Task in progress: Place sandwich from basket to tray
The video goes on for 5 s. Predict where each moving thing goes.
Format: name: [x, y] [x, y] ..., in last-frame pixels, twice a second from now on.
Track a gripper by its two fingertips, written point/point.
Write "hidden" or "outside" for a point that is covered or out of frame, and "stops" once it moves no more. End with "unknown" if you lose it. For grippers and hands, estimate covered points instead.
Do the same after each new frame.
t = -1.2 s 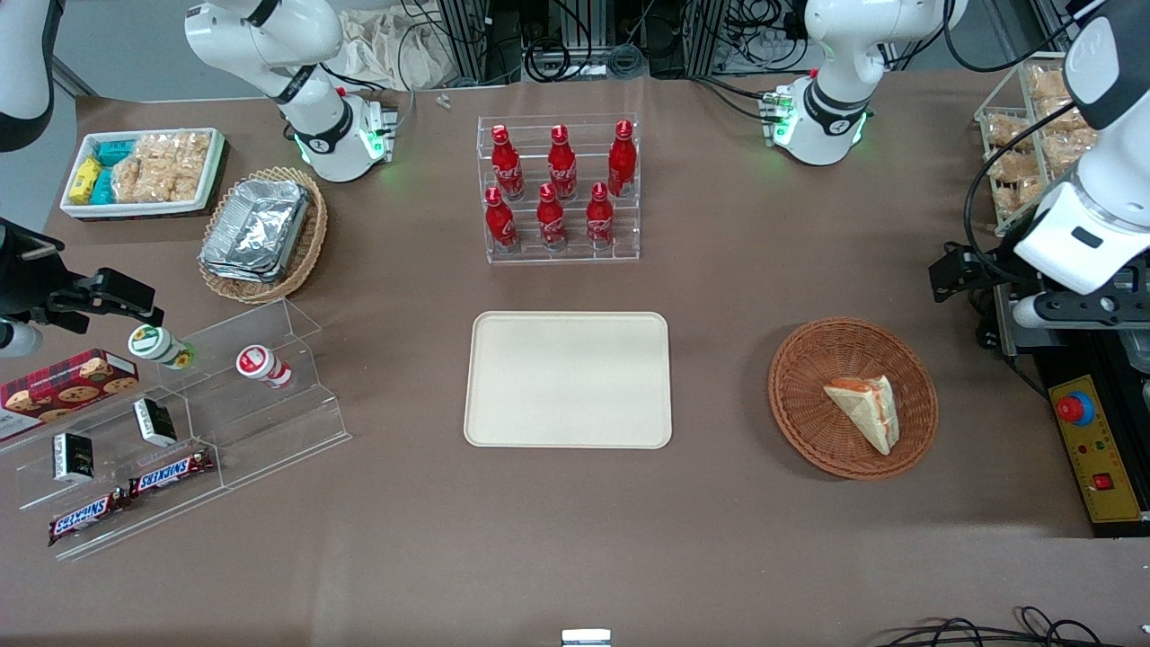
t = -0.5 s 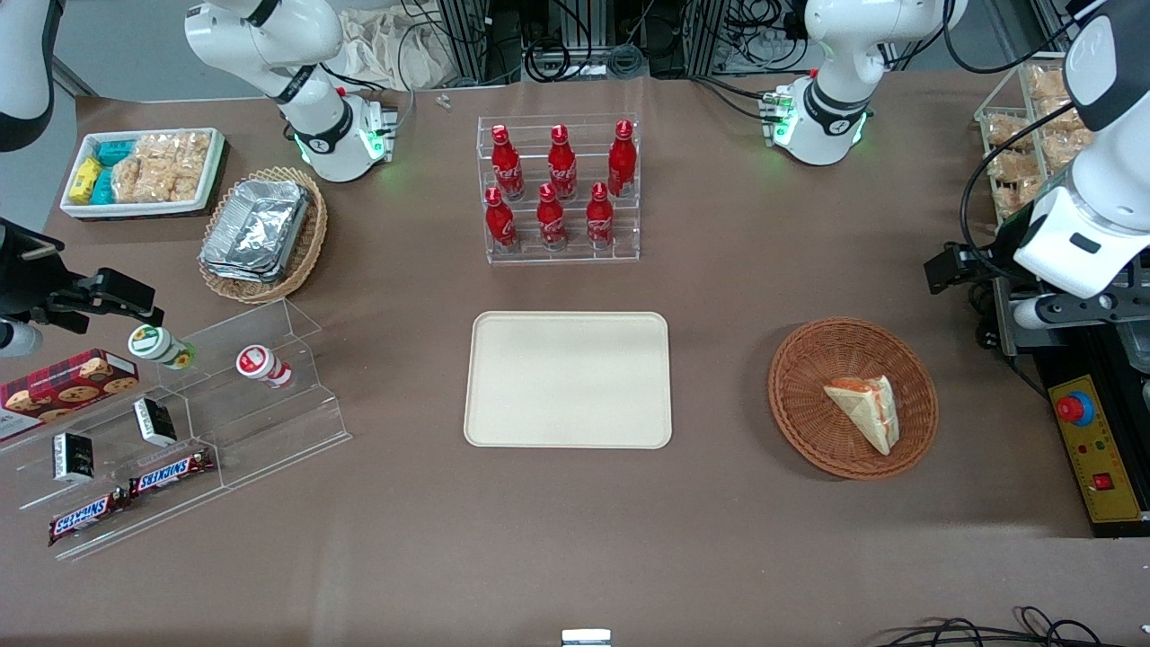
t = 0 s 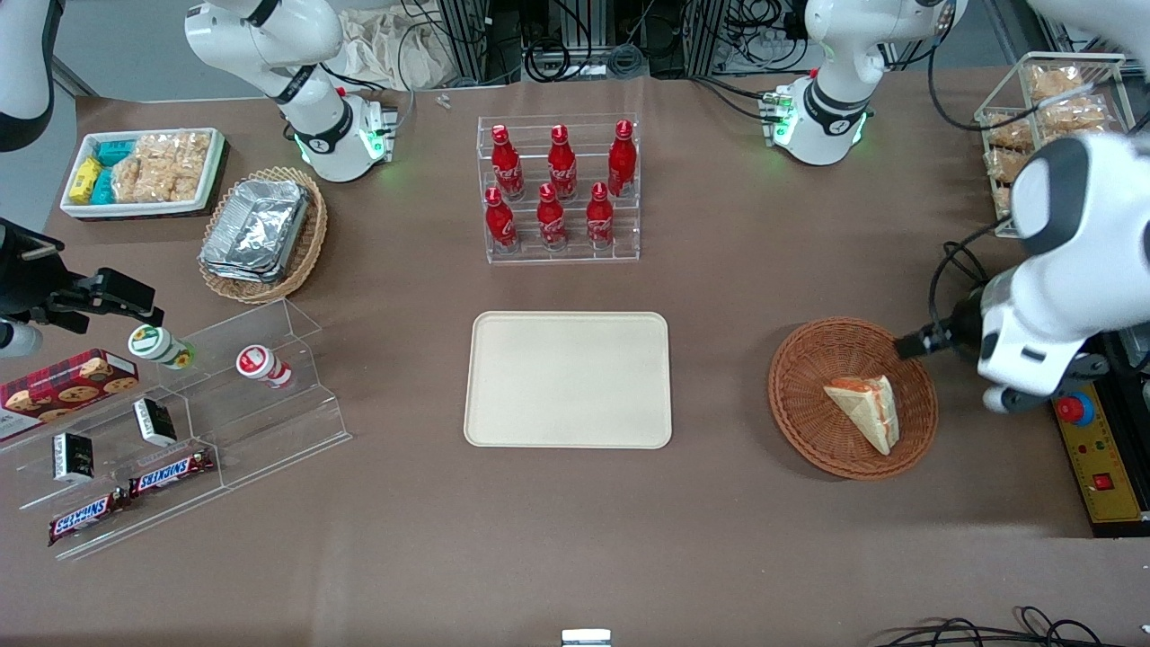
triangular sandwich: [866, 410] [866, 410] [866, 410] [867, 408] [892, 360] [743, 308] [651, 337] [647, 355] stops
gripper: [903, 357]/[958, 333] [866, 403]/[901, 368] [871, 424]/[900, 387] [865, 420]/[880, 400] [894, 365]/[904, 357] [744, 295]/[756, 293] [653, 325]/[664, 326] [647, 357]/[660, 356] [634, 363]/[681, 357] [727, 328]/[789, 320] [814, 306]/[884, 300]

